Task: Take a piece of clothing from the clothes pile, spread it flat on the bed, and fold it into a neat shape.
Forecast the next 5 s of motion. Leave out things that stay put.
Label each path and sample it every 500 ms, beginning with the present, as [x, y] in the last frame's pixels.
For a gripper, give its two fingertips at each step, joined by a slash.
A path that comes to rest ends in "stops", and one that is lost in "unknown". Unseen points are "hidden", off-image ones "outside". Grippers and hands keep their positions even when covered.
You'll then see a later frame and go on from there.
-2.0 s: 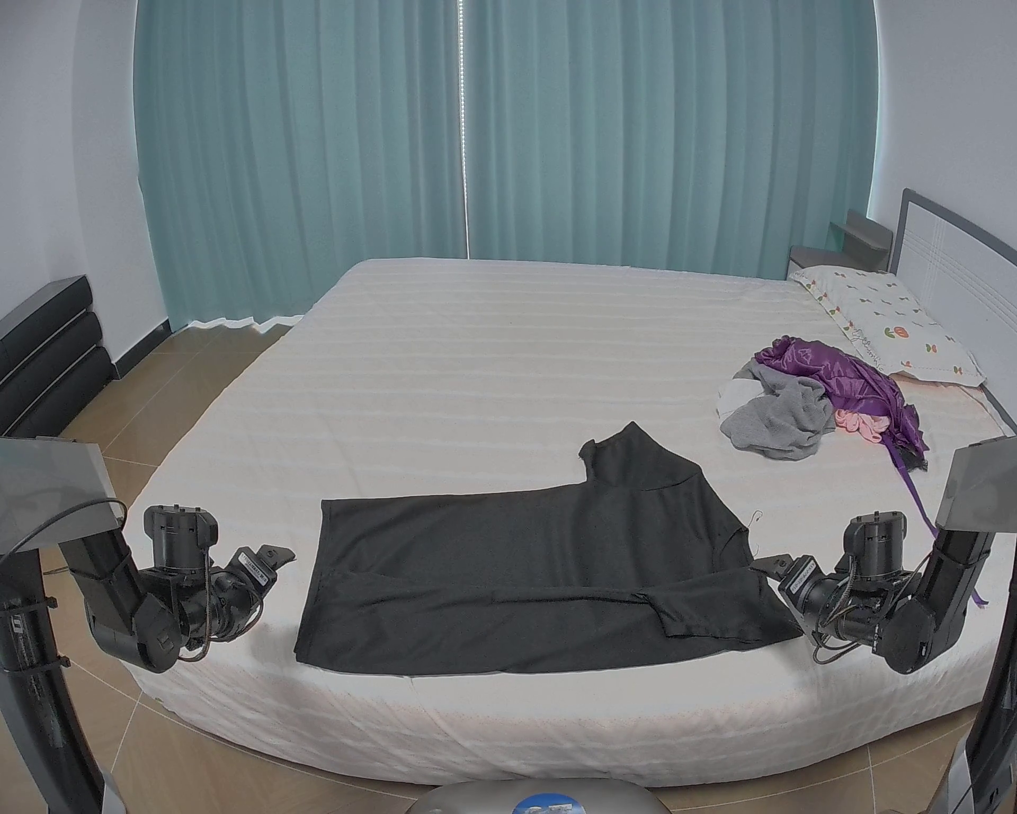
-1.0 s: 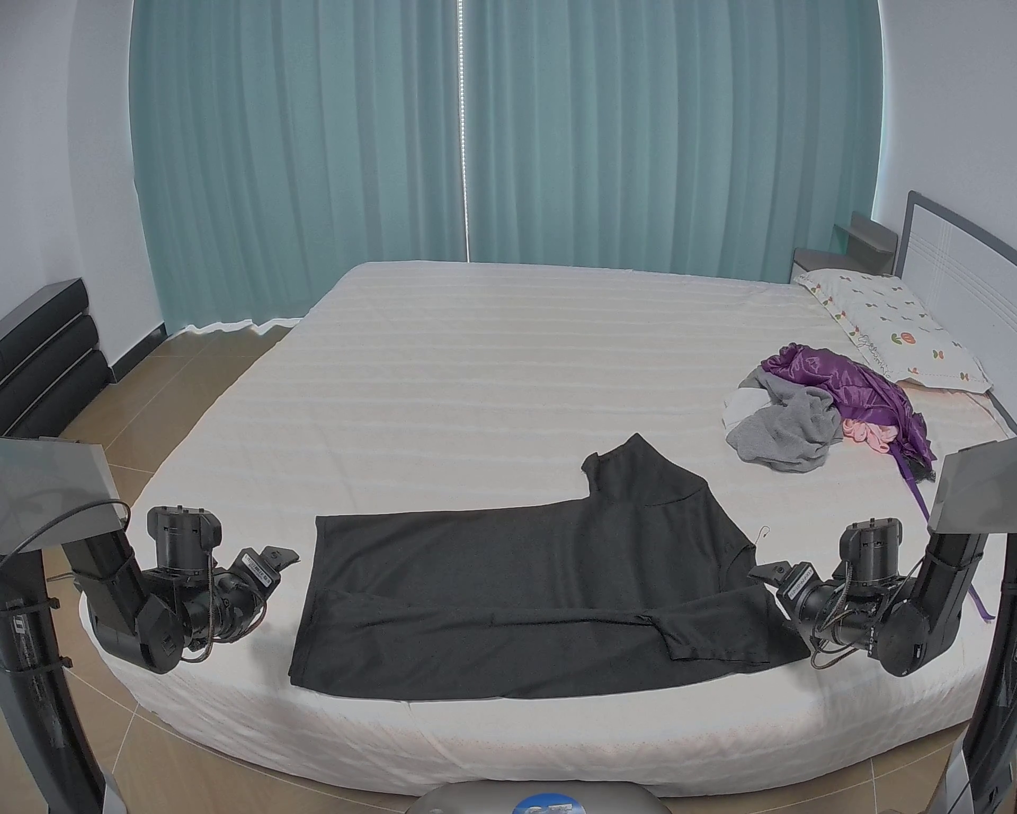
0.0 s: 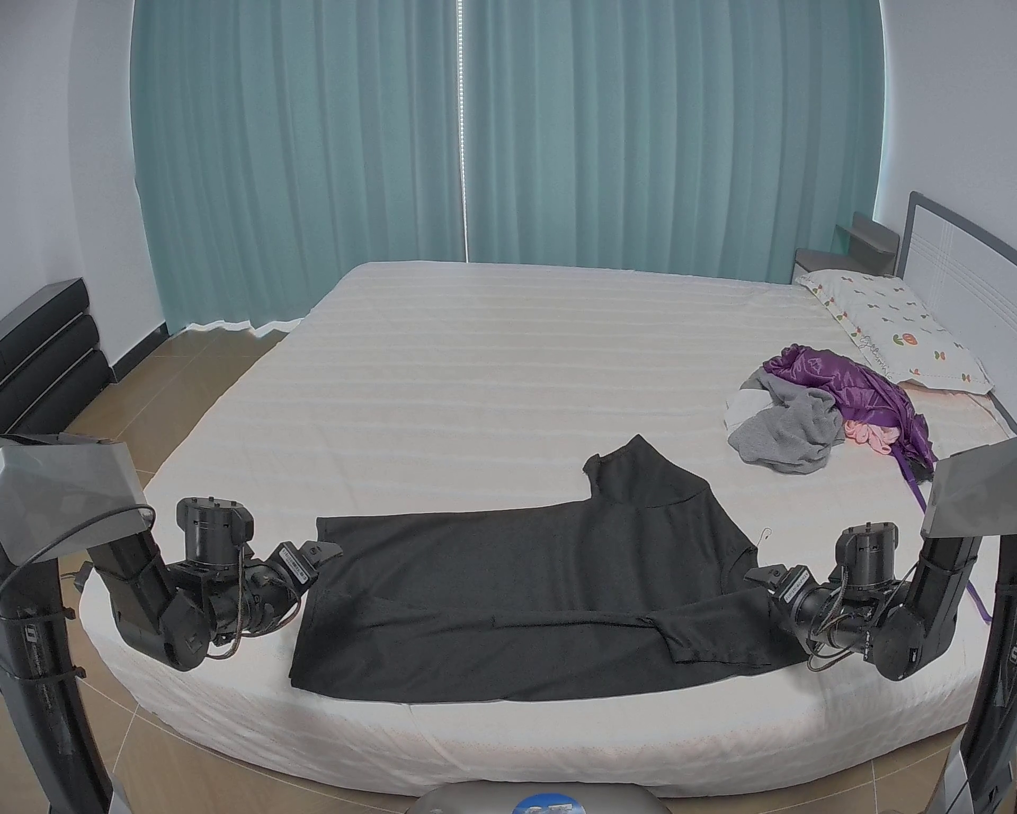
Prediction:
robot's left gripper: [295, 596]/[337, 550] [314, 596]/[364, 562] [316, 595]/[368, 566] [328, 584]/[331, 582] [319, 584]/[322, 582] [318, 580]/[321, 578] [317, 580]/[320, 578] [316, 580]/[320, 578] [316, 580]/[319, 578] [307, 582]/[310, 580] [287, 588]/[291, 586]
robot's right gripper: [750, 577]/[783, 624] [750, 579]/[782, 626] [750, 580]/[782, 627] [749, 579]/[782, 626] [739, 562]/[774, 603] [740, 576]/[781, 596] [725, 564]/[765, 583] [723, 569]/[764, 588] [744, 587]/[747, 588] [758, 581]/[760, 582] [783, 582]/[785, 584]

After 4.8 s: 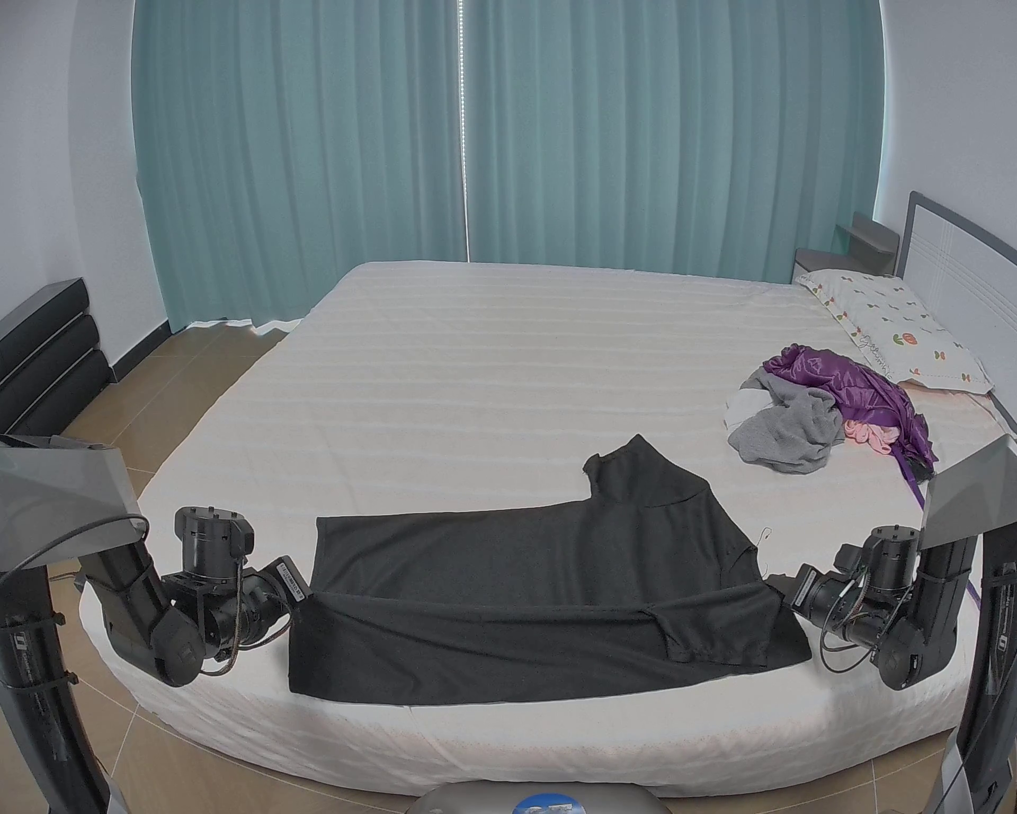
black T-shirt: [550, 596] [550, 598] [548, 599] [548, 600] [548, 602] [548, 603] [548, 603] [548, 603] [549, 602] [543, 601] [529, 603]
robot's left gripper: [294, 582]/[297, 580] [279, 603]/[282, 601] [266, 627]/[270, 625] [263, 645]/[267, 643] [275, 627]/[278, 625] [297, 622]/[300, 620] [309, 621]/[312, 619] [285, 635]/[337, 605] [277, 625]/[326, 586] [279, 622]/[330, 582] [277, 595]/[324, 550]
robot's right gripper: [772, 579]/[774, 581] [796, 586]/[798, 588] [811, 596]/[813, 597] [817, 605]/[819, 607] [809, 598]/[811, 599] [778, 592]/[780, 594] [765, 586]/[768, 588] [748, 571]/[782, 599] [763, 552]/[791, 597] [763, 560]/[791, 607] [763, 557]/[787, 607]

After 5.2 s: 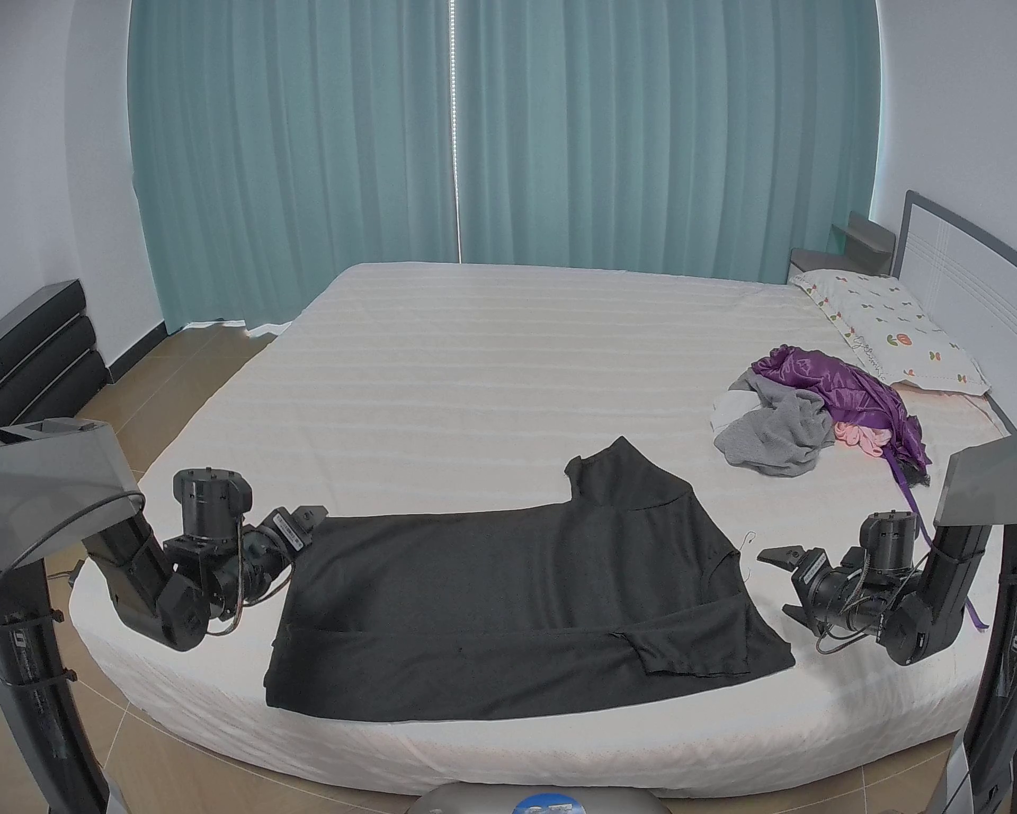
robot's left gripper: [274, 555]/[321, 510] [295, 507]/[341, 473] [296, 523]/[342, 494] [299, 528]/[329, 509] [302, 513]/[304, 511] [300, 515]/[303, 513] [300, 523]/[303, 521] [300, 525]/[303, 523] [300, 526]/[303, 524] [299, 521]/[302, 519] [293, 510]/[296, 508]
robot's right gripper: [761, 557]/[785, 607] [754, 562]/[780, 612] [753, 565]/[778, 614] [753, 565]/[778, 614] [736, 538]/[767, 583] [688, 482]/[733, 516] [662, 472]/[712, 493] [663, 467]/[711, 488] [660, 470]/[706, 491] [686, 478]/[689, 480] [691, 468]/[694, 470]

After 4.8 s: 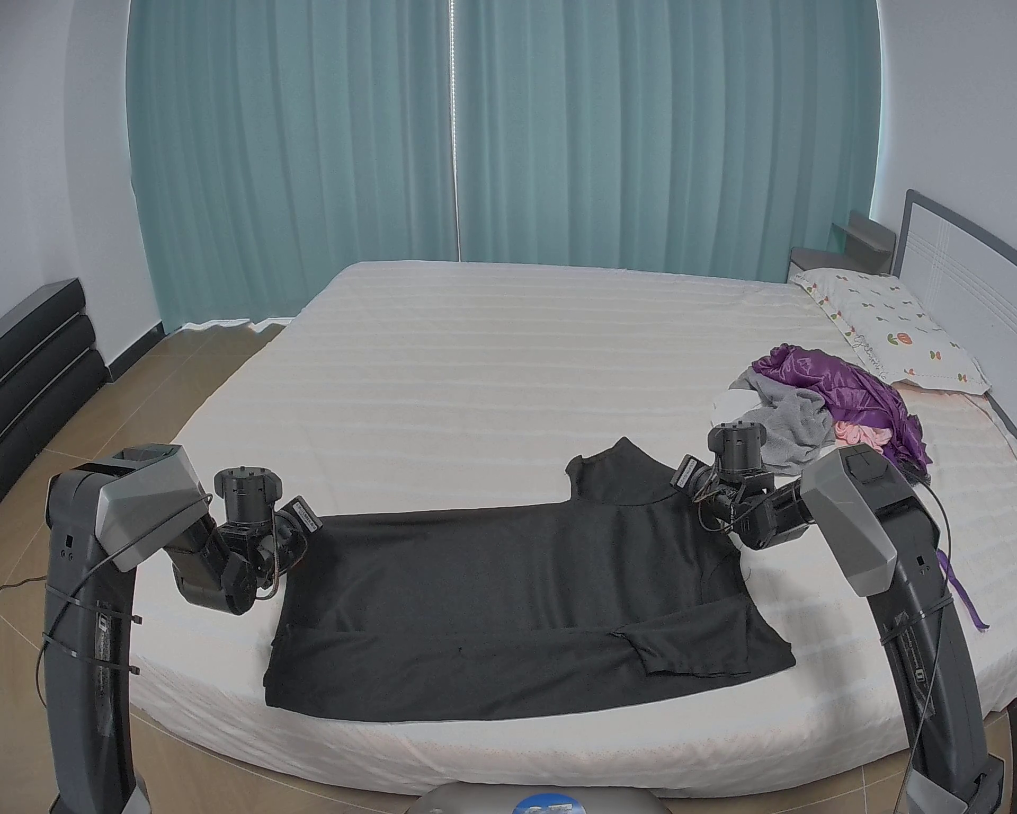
black T-shirt: [528, 603] [524, 597] [522, 593] [522, 600] [524, 613] [528, 625] stops
robot's left gripper: [297, 516]/[299, 514] [286, 501]/[289, 499] [280, 494]/[283, 491] [278, 500]/[280, 498] [275, 523]/[278, 521] [273, 565]/[276, 563] [276, 595]/[279, 593] [252, 616]/[302, 585] [266, 576]/[313, 541] [278, 593]/[322, 569] [285, 571]/[288, 569]
robot's right gripper: [688, 476]/[690, 478] [702, 457]/[705, 459] [715, 458]/[717, 460] [717, 479]/[720, 481] [722, 500]/[725, 502] [730, 537]/[733, 539] [739, 569]/[742, 571] [723, 555]/[763, 586] [724, 531]/[758, 571] stops

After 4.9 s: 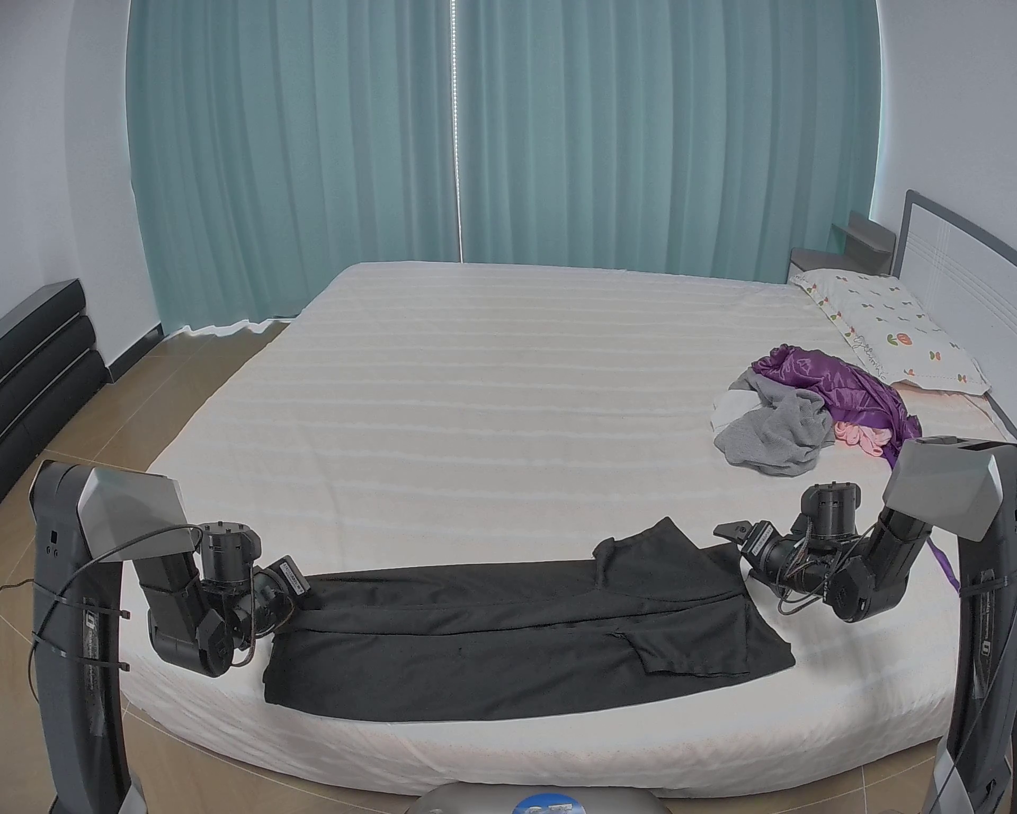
black T-shirt: [529, 633] [529, 633] [529, 631] [530, 622] [531, 612] [531, 612] [531, 614] [531, 607] [531, 592] stops
robot's left gripper: [287, 573]/[291, 571] [284, 567]/[287, 565] [283, 568]/[286, 566] [283, 564]/[286, 562] [284, 539]/[287, 537] [282, 545]/[304, 529] [261, 561]/[305, 526] [246, 610]/[286, 566] [273, 638]/[318, 597] [295, 623]/[305, 615] [297, 618]/[300, 616]
robot's right gripper: [718, 532]/[752, 572] [708, 520]/[744, 559] [706, 533]/[747, 566] [727, 551]/[730, 553] [745, 535]/[747, 537] [739, 536]/[742, 540] [733, 521]/[769, 563] [746, 571]/[782, 615] [743, 596]/[779, 642] [734, 615]/[775, 657] [724, 605]/[755, 637]

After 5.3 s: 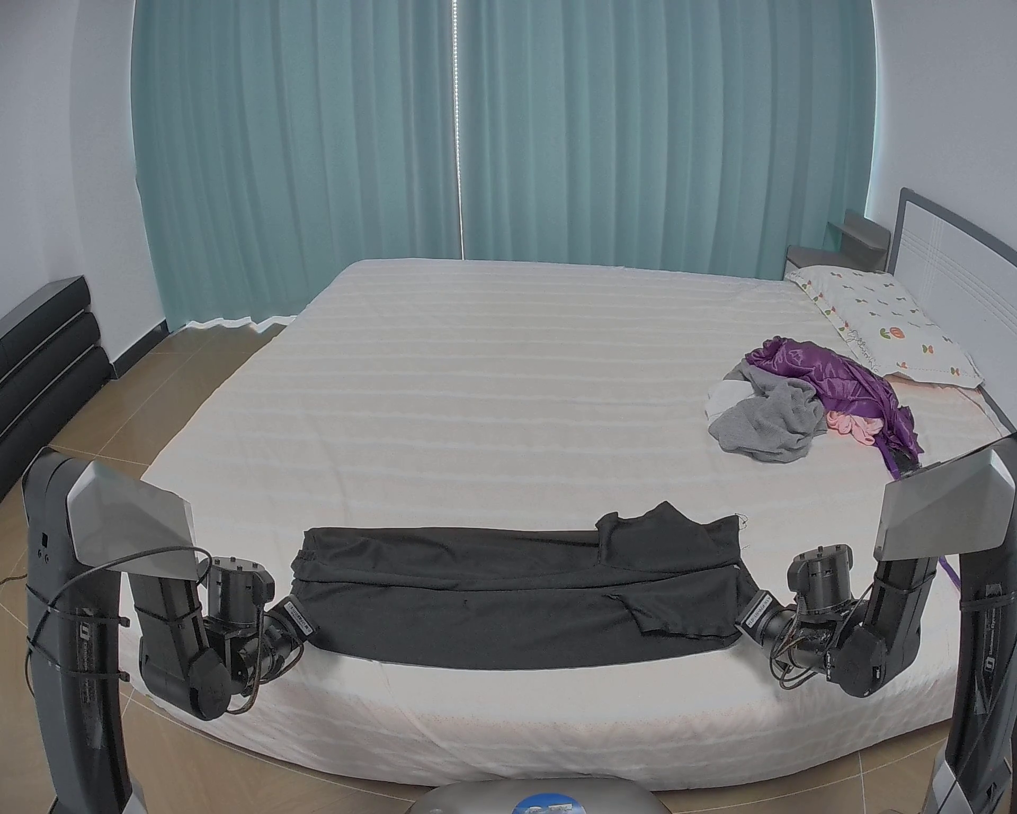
black T-shirt: [529, 591] [529, 590] [531, 590] [533, 597] [536, 606] [536, 606] [536, 634] stops
robot's left gripper: [297, 619]/[300, 617] [292, 617]/[294, 615] [279, 618]/[282, 616] [276, 631]/[278, 629] [258, 647]/[299, 620] [247, 625]/[294, 586] [254, 613]/[300, 573] [275, 610]/[318, 575] [286, 586]/[288, 584] [282, 578]/[285, 576] [280, 586]/[283, 584]
robot's right gripper: [741, 622]/[743, 625] [749, 624]/[751, 627] [755, 637]/[757, 639] [757, 654]/[759, 656] [734, 642]/[779, 674] [762, 590]/[803, 631] [754, 587]/[794, 629] [748, 594]/[787, 636] [743, 586]/[782, 628] [720, 566]/[763, 603] [690, 565]/[740, 587]

